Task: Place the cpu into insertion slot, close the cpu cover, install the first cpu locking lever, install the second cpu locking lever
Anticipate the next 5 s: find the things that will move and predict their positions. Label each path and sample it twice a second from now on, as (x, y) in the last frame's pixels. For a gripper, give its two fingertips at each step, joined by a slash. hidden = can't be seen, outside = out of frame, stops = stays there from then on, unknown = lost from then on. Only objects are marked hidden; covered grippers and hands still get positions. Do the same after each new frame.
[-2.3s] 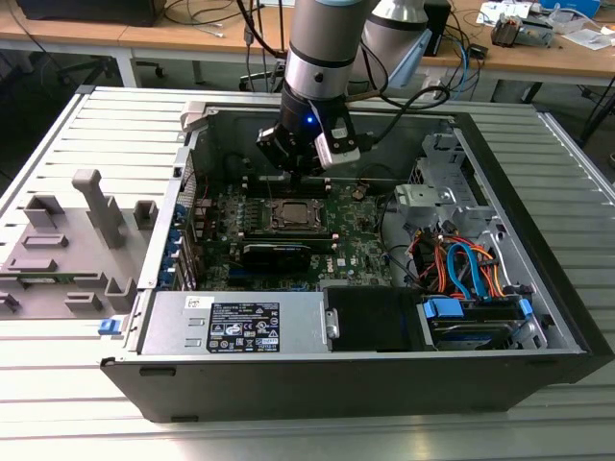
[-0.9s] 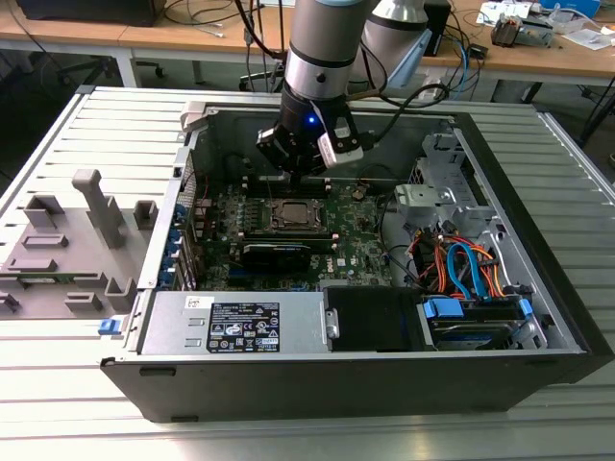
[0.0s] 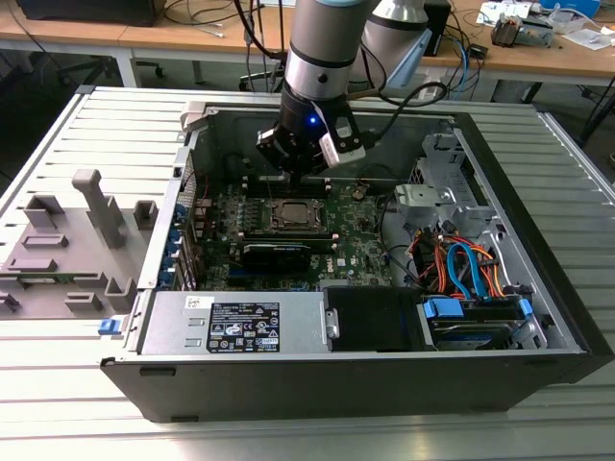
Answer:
gripper: (293, 188)/(293, 188) (293, 188)/(293, 188) (293, 188)/(292, 188) (293, 188)/(292, 188) (292, 188)/(292, 188) (295, 188)/(294, 188) (301, 189)/(301, 189) stops

